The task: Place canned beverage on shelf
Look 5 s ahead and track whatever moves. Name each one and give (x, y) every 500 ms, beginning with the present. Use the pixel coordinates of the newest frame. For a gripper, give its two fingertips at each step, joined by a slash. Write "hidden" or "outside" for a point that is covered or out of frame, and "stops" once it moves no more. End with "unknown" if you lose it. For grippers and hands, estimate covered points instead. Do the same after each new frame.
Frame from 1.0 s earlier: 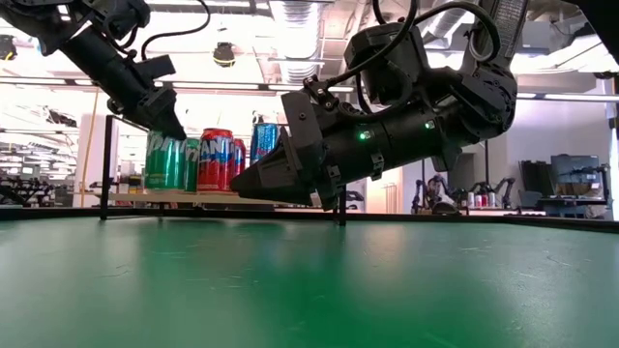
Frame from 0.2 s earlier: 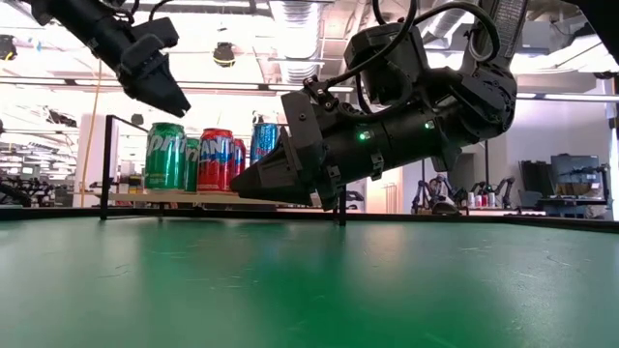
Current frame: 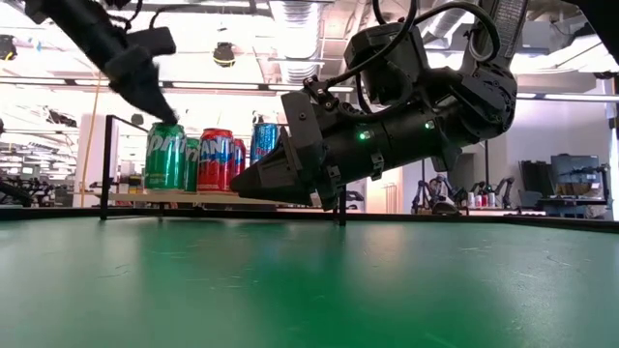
robot's left gripper: (178, 120)/(179, 116) (163, 145)/(163, 147) (160, 150)/(160, 150) (164, 150)/(164, 150) (176, 137)/(176, 137) (206, 99)/(206, 99) (193, 63)/(193, 63) (182, 105)/(182, 105) (179, 105)/(179, 105) (180, 94)/(180, 94) (179, 106)/(179, 106)
robot's right gripper: (235, 181)/(243, 188) (236, 182)/(243, 189) (236, 186)/(243, 192) (236, 186)/(243, 192) (236, 157)/(242, 165) (311, 99)/(313, 105) (399, 73)/(399, 77) (425, 126)/(425, 126) (443, 131)/(443, 131) (448, 140)/(448, 140) (448, 138)/(448, 140)

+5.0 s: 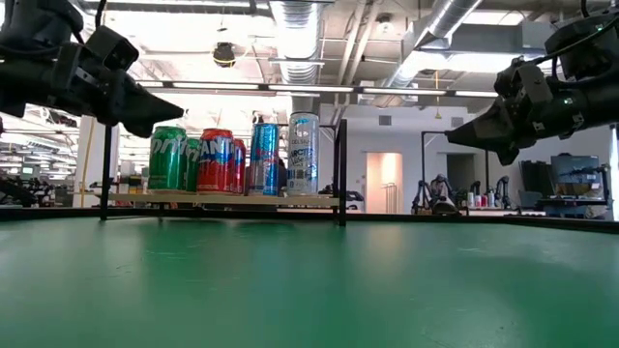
robot's left gripper: (179, 106)/(179, 106) (167, 85)/(167, 85) (165, 95)/(165, 95) (165, 103)/(165, 103) stops
robot's right gripper: (448, 138)/(448, 140) (453, 115)/(452, 117) (470, 133)/(468, 135) (474, 147)/(472, 149) stops

